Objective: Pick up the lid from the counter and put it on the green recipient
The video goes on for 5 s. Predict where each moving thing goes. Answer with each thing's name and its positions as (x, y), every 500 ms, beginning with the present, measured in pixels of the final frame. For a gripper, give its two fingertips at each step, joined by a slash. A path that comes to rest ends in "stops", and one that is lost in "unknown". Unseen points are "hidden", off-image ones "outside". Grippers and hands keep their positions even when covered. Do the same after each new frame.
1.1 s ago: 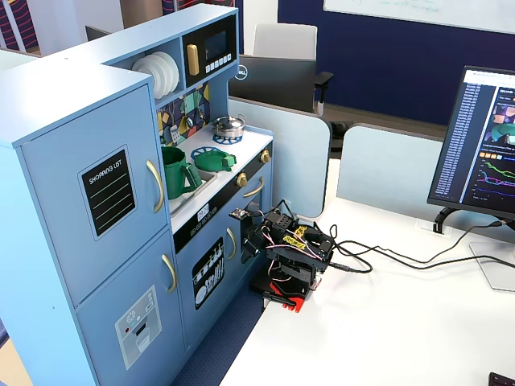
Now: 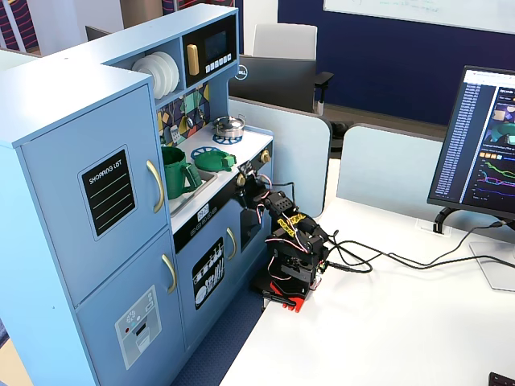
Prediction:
green lid with block handle: (214, 161) (214, 161) (214, 161) (214, 160) (211, 156) (194, 140) (179, 141) (171, 150) (170, 150) (171, 154) (171, 154)
black robot gripper: (238, 203)/(241, 200) (224, 167)/(239, 163) (218, 161)/(235, 156) (217, 159)/(231, 155) (216, 155)/(226, 151) (202, 140)/(212, 135) (188, 139)/(197, 133) (178, 147)/(187, 141) (175, 148)/(184, 142) (176, 152)/(185, 145) (170, 150)/(185, 138)

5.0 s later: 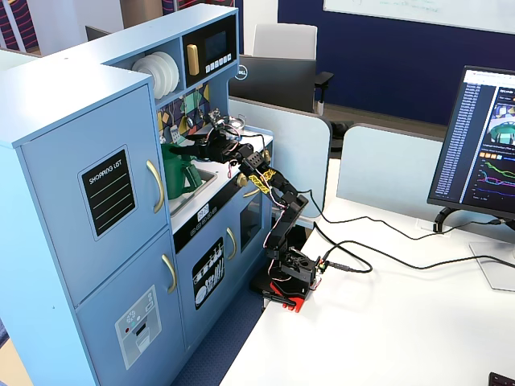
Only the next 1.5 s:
black robot gripper: (170, 150)/(185, 138) (204, 189)/(216, 180) (238, 251)/(242, 249) (241, 263)/(245, 261)

